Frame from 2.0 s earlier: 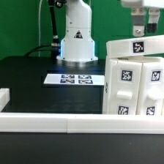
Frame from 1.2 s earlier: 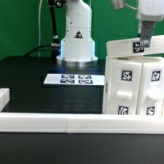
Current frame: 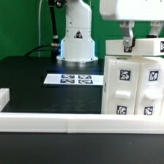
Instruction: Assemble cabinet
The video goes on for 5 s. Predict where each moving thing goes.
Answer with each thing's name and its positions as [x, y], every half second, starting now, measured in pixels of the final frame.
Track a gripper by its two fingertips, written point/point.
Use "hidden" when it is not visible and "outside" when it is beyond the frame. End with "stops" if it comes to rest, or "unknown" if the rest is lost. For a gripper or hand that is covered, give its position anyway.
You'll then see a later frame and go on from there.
white cabinet top: [138, 47] [142, 48] [141, 48] [141, 48] [139, 49] stops
gripper: [132, 45]/[149, 44] [128, 45]/[156, 46] [127, 44]/[156, 47] [131, 44]/[152, 47] [131, 44]/[152, 48] [133, 34]/[159, 34] [132, 36]/outside [129, 36]/outside [130, 35]/outside [139, 34]/[155, 35] [147, 37]/[142, 36]

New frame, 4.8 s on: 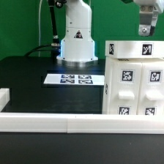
gripper: [146, 35]/[148, 35] [149, 39]/[136, 37] [147, 47]/[130, 43] [142, 48]/[131, 44] [137, 47]/[134, 45] [128, 46]/[142, 46] [126, 45]/[152, 47] [128, 45]/[157, 48] [136, 45]/[159, 48] [145, 46]/[156, 47] [146, 45]/[161, 45]

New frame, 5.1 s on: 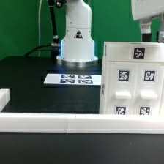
gripper: [147, 42]/[162, 42] [151, 36]/outside [143, 38]/outside [139, 37]/outside [139, 35]/outside [147, 33]/[158, 38] [152, 32]/[145, 38] [156, 37]/[140, 40] [146, 49]/[134, 50] [142, 50]/[134, 51] [138, 49]/[138, 51]

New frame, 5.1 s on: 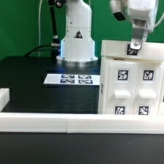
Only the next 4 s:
white cabinet top: [135, 50] [137, 50] [140, 51] [140, 52] [137, 52] stops
white cabinet body with doors: [133, 89] [134, 88] [134, 87] [136, 88] [138, 88] [138, 89] [137, 89] [136, 89] [135, 89]
gripper: [137, 48]/[139, 51] [130, 47]/[146, 51] [126, 48]/[152, 52] [125, 51]/[155, 53] [129, 52]/[156, 53] [133, 53]/[151, 53] [140, 53]/[145, 54] [142, 53]/[145, 54] [142, 53]/[147, 54]

